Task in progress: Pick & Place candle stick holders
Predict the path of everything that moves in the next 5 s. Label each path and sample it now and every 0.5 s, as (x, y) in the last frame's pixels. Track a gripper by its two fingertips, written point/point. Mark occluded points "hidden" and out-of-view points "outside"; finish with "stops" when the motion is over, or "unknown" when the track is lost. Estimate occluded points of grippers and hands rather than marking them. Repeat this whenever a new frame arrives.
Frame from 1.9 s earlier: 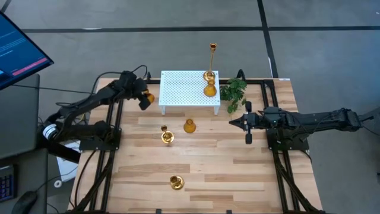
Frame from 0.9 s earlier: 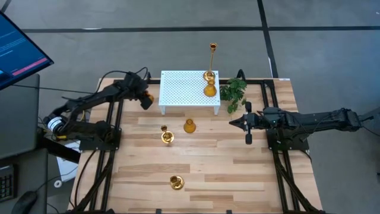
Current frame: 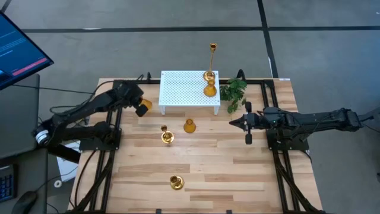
amber glass candle holder: (145, 104) (145, 96) (152, 89) (167, 87) (177, 91) (178, 93) (178, 95) (178, 95) (174, 93) (172, 92) (171, 92)
robot's left gripper: (141, 99)/(142, 99) (140, 93)/(140, 94) (143, 82)/(144, 82) (168, 81)/(168, 82) (174, 85)/(174, 85) (175, 87)/(175, 87) (176, 89)/(176, 89) (176, 88)/(176, 90) (175, 88)/(176, 90) (180, 87)/(181, 88) (165, 95)/(165, 95)

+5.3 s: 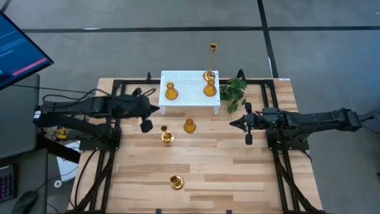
amber glass candle holder: (171, 92) (171, 92) (171, 92) (171, 92) (173, 89) (175, 86) (177, 86) (183, 87) (188, 87) (191, 88) (192, 89)
robot's left gripper: (159, 108)/(159, 108) (160, 110)/(160, 110) (163, 101)/(163, 101) (170, 95)/(170, 95) (173, 91)/(173, 91) (169, 86)/(169, 86) (169, 85)/(169, 85) (177, 85)/(177, 85) (185, 85)/(185, 85) (186, 86)/(186, 86) (181, 89)/(181, 89)

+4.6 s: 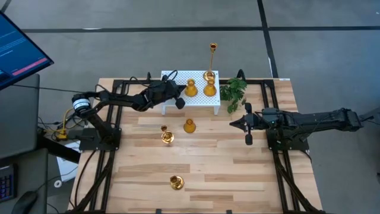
amber glass candle holder: (191, 89) (192, 89) (192, 89) (192, 88) (192, 86) (192, 83) (191, 80) (190, 78) stops
robot's left gripper: (186, 86)/(186, 86) (181, 91)/(181, 91) (189, 104)/(189, 104) (197, 98)/(197, 98) (196, 90)/(196, 90) (193, 83)/(193, 83) (191, 78)/(191, 78) (189, 76)/(189, 76) (193, 84)/(194, 84) (197, 89)/(197, 90) (192, 96)/(192, 96)

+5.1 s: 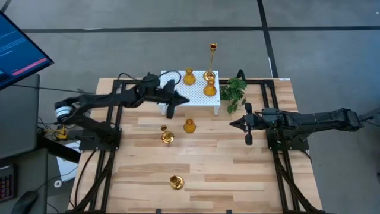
gold metal candlestick: (167, 135) (167, 135) (167, 135) (167, 135) (167, 135) (167, 135) (167, 136) (168, 131) (170, 120) (167, 97) (165, 74)
robot's left gripper: (189, 101)/(189, 101) (161, 110)/(161, 110) (158, 121)/(158, 121) (157, 133)/(157, 133) (160, 130)/(160, 133) (166, 130)/(166, 136) (168, 134)/(169, 137) (169, 139)/(169, 139) (173, 133)/(173, 133) (170, 92)/(170, 92) (165, 75)/(165, 75)

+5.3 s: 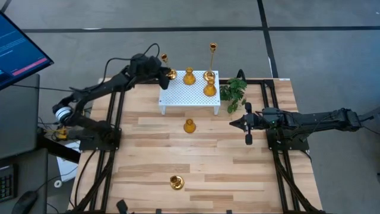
robot's left gripper: (170, 70)/(171, 70) (172, 72)/(172, 72) (171, 72)/(172, 72) (173, 74)/(173, 74) (172, 74)/(173, 75) (170, 70)/(171, 72) (164, 80)/(165, 82) (176, 114)/(175, 117) (183, 130)/(182, 133) (185, 126)/(185, 129) (186, 129)/(186, 132)

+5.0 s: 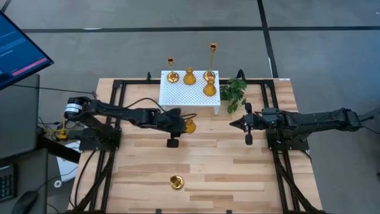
amber glass candle holder: (189, 126) (189, 126) (189, 126) (189, 126) (190, 126) (190, 126) (189, 126) (185, 126) (178, 113) (172, 98) (169, 95)
robot's left gripper: (186, 129)/(186, 132) (180, 133)/(179, 136) (185, 126)/(184, 129) (189, 126)/(188, 129) (190, 124)/(190, 127) (190, 125)/(190, 127) (188, 127)/(188, 127) (183, 128)/(183, 129) (174, 112)/(174, 112) (168, 92)/(168, 92) (167, 90)/(167, 90)

